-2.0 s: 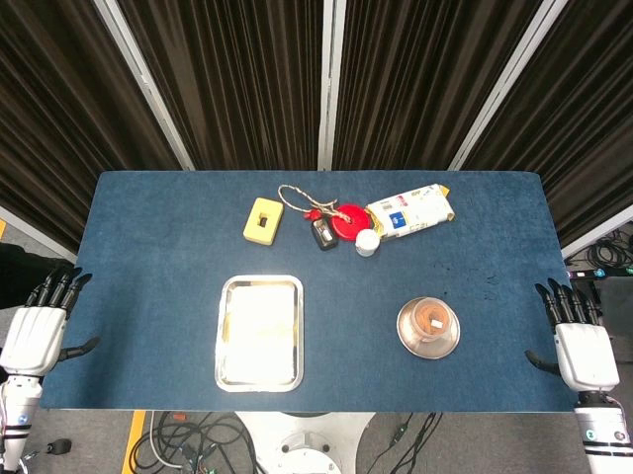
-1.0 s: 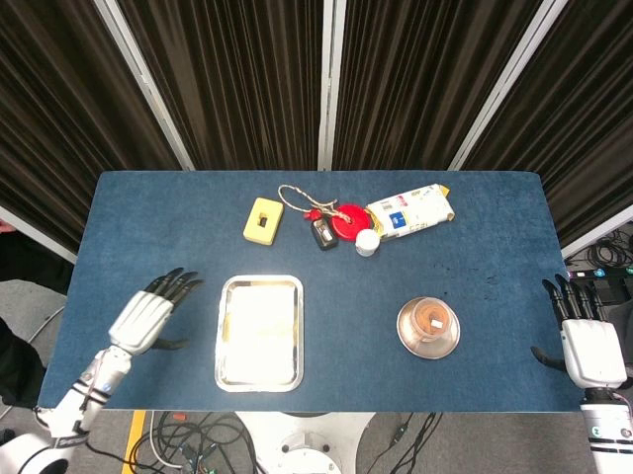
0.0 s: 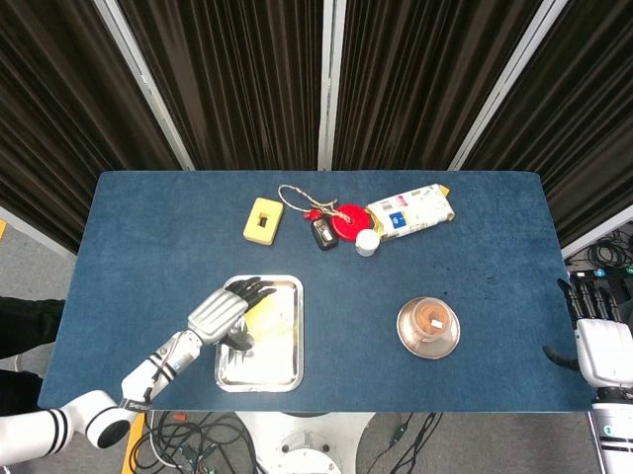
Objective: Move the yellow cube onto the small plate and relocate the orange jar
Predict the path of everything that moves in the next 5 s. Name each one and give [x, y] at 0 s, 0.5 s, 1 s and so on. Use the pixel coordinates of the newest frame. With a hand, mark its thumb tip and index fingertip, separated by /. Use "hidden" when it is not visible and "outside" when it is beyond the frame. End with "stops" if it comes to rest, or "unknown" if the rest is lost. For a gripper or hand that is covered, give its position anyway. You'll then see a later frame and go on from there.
yellow cube: [265, 319] [265, 319] [268, 319] [289, 326] [330, 350] [348, 355] [355, 349] [352, 343] stops
left hand: [250, 347]/[276, 289] [260, 351]/[295, 299] [268, 343]/[297, 300] [290, 347]/[319, 310] [328, 372]/[361, 338] [345, 378]/[379, 348] [352, 373]/[387, 340] [341, 361]/[379, 322] [279, 326]/[314, 280] [162, 301]/[171, 243] [116, 321]/[114, 262]
right hand: [543, 347]/[558, 279] [545, 347]/[560, 279] [548, 346]/[565, 280] [554, 345]/[573, 280] [570, 347]/[595, 282] [577, 349]/[605, 283] [579, 350]/[608, 283] [576, 349]/[604, 283] [551, 344]/[564, 276] [482, 343]/[468, 279] [440, 343]/[418, 284]

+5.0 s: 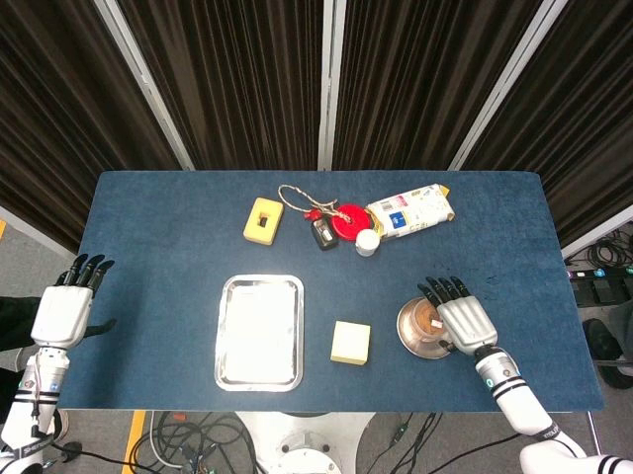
yellow cube: [350, 343] [350, 343] [350, 343] [350, 343] [350, 343] [350, 343] [350, 343] [350, 343] [365, 332] [410, 320] [433, 320]
orange jar: [431, 320] [431, 320] [410, 303] [363, 284] [331, 278] stops
left hand: [116, 321]/[114, 262] [114, 327]/[113, 268] [110, 332]/[109, 270] [103, 330]/[99, 269] [98, 332]/[93, 271] [107, 331]/[103, 271] [110, 333]/[107, 273] [106, 333]/[103, 273] [108, 332]/[105, 271] [118, 331]/[118, 270] [125, 330]/[127, 269]
right hand: [440, 343]/[418, 284] [432, 343]/[411, 288] [417, 322]/[398, 276] [369, 304]/[344, 262] [333, 302]/[305, 258] [341, 317]/[305, 261] [365, 372]/[323, 316] [356, 366]/[321, 312] [366, 354]/[336, 297] [407, 340]/[387, 281] [429, 340]/[415, 280]

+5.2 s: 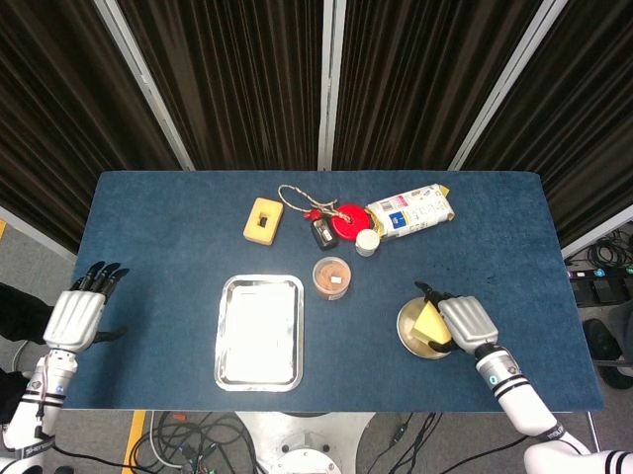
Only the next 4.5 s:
orange jar: [331, 278] [331, 278] [331, 278] [331, 278] [331, 278] [331, 280] [325, 280] [291, 279] [250, 301] [250, 313]
left hand: [127, 329]/[129, 269] [142, 324]/[147, 264] [215, 318]/[234, 259] [282, 311]/[309, 257] [311, 304]/[344, 256] [321, 303]/[353, 262] [320, 301]/[346, 267] [287, 299]/[313, 262] [249, 322]/[269, 281] [250, 335]/[269, 295]
right hand: [429, 343]/[415, 282] [440, 341]/[427, 276] [484, 315]/[492, 239] [522, 314]/[544, 239] [535, 314]/[562, 239] [541, 314]/[569, 239] [541, 314]/[570, 240] [531, 315]/[556, 242] [522, 317]/[543, 244] [521, 317]/[541, 246]

